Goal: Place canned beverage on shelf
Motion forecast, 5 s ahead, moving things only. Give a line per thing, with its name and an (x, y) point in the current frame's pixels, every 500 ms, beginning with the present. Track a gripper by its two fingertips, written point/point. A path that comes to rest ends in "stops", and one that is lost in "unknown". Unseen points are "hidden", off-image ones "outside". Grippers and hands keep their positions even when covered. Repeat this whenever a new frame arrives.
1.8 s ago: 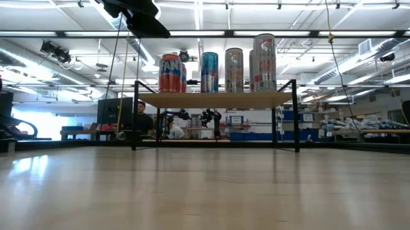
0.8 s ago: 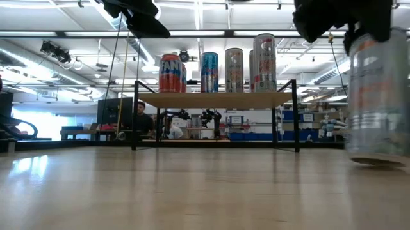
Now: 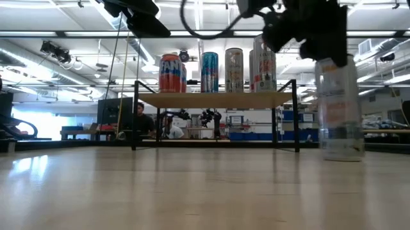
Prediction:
white Celsius Tropical Vibe can: (340, 108) (327, 108) (314, 107) (308, 107) stops
robot's left gripper: (169, 34)/(157, 13) (168, 36)/(156, 15) (167, 37)/(155, 16) (167, 37)/(155, 16) (168, 35)/(157, 14) (173, 31)/(162, 11) outside (211, 3)/outside (234, 5)/outside (268, 28)/(270, 9) (279, 47)/(283, 30)
robot's right gripper: (344, 67)/(339, 78) (310, 68)/(303, 78) (315, 67)/(305, 80) (313, 60)/(300, 81) (299, 45)/(292, 69) outside/(266, 27) outside outside outside stops

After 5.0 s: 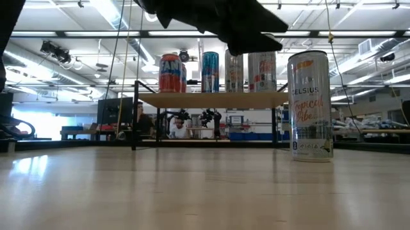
white Celsius Tropical Vibe can: (310, 106) (310, 106) (310, 106) (310, 106) (310, 106) (310, 106) (311, 106) (312, 106) (312, 106) (312, 106) (303, 102)
robot's left gripper: (279, 47)/(283, 30) (280, 52)/(285, 36) (283, 63)/(289, 48) (286, 74)/(292, 61) (288, 71)/(294, 59) (290, 66)/(297, 53) (295, 62)/(301, 46) (299, 73)/(307, 59) (301, 71)/(308, 58) (302, 70)/(307, 60) (294, 69)/(300, 60)

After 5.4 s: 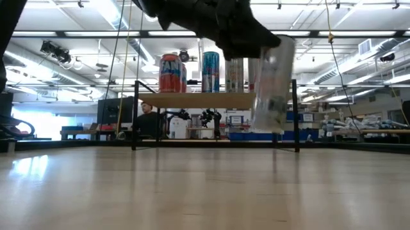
white Celsius Tropical Vibe can: (273, 84) (247, 44) (238, 55) (233, 64) stops
robot's left gripper: (272, 53)/(276, 43) (241, 21)/(247, 10) (228, 35)/(236, 27) (225, 44)/(234, 37) (229, 46)/(237, 38) (228, 46)/(237, 38) (228, 43)/(239, 32) (216, 23)/(225, 10) (175, 12)/outside (110, 25)/outside (35, 7)/outside

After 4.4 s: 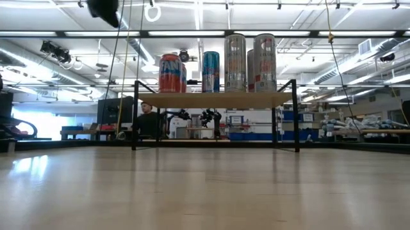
robot's left gripper: (119, 27)/(114, 2) (52, 13)/outside outside outside outside outside outside outside outside outside outside

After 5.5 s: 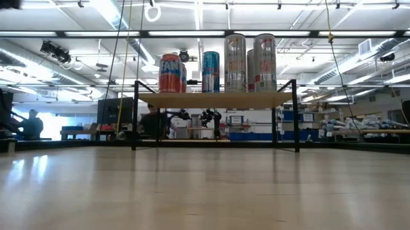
blue and silver Red Bull can: hidden (74, 109) (126, 114) stops
robot's left gripper: outside (81, 78)/(91, 74) (118, 87)/(132, 82) (117, 86)/(130, 80) (121, 87)/(134, 79) (123, 87)/(137, 74) (135, 61)/(147, 42) (127, 34)/(128, 15) (113, 9)/outside outside outside
robot's right gripper: outside outside outside outside outside outside outside outside outside outside/(171, 9) (157, 21)/(177, 38)

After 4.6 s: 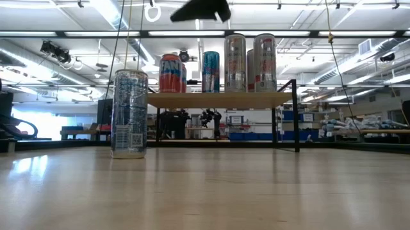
blue and silver Red Bull can: (129, 114) (129, 114) (129, 114) (129, 114) (129, 114) (129, 114) (129, 114) (131, 114) (136, 115) (144, 115) (148, 116)
robot's right gripper: outside/(173, 19) (156, 21)/(177, 40) (138, 15)/(160, 39) (129, 18)/(154, 40) (139, 25)/(169, 44) (130, 56)/(163, 70) (126, 67)/(161, 79) (123, 73)/(155, 86) (128, 84)/(155, 92) (150, 81)/(172, 84) (164, 71)/(186, 77)

